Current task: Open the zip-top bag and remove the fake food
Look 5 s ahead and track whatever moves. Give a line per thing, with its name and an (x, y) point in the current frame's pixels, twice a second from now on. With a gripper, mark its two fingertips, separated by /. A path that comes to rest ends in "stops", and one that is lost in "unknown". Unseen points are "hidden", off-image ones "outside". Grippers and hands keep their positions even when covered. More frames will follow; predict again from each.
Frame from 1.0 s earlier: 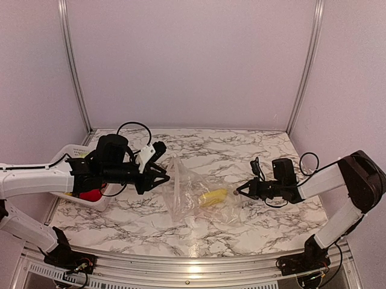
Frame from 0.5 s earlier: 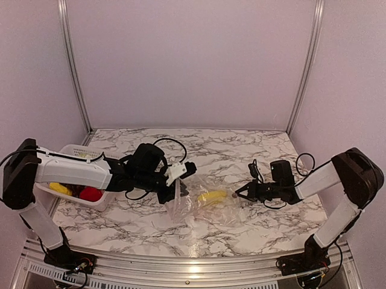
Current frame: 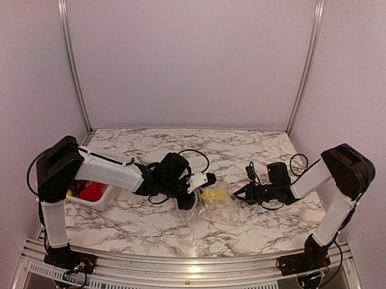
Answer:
clear zip-top bag: (209, 204) (212, 204) (217, 204) (219, 204) (224, 193) (203, 182) (207, 193) (218, 190) (227, 186) stops
yellow toy corn: (213, 196) (216, 195) (217, 194) (211, 189) (194, 184) (158, 159) (114, 151) (88, 166) (89, 176) stops
robot's left gripper: (202, 194)/(205, 205) (211, 185)/(215, 196) (212, 194)/(214, 204) (204, 187)/(207, 197) (186, 182)/(191, 192) (152, 159)/(159, 162) (117, 153)/(125, 152) (85, 170)/(94, 164) (83, 161)/(102, 150) (95, 147)/(115, 139) (114, 138)/(136, 134)
robot's right gripper: (234, 195)/(234, 195) (234, 195)/(234, 195) (234, 195)/(234, 195) (238, 189)/(238, 189) (253, 183)/(253, 183) (252, 183)/(252, 183) (255, 182)/(255, 182) (266, 176)/(266, 176) (274, 181)/(274, 181) (277, 166)/(287, 169) (250, 141)/(264, 143)

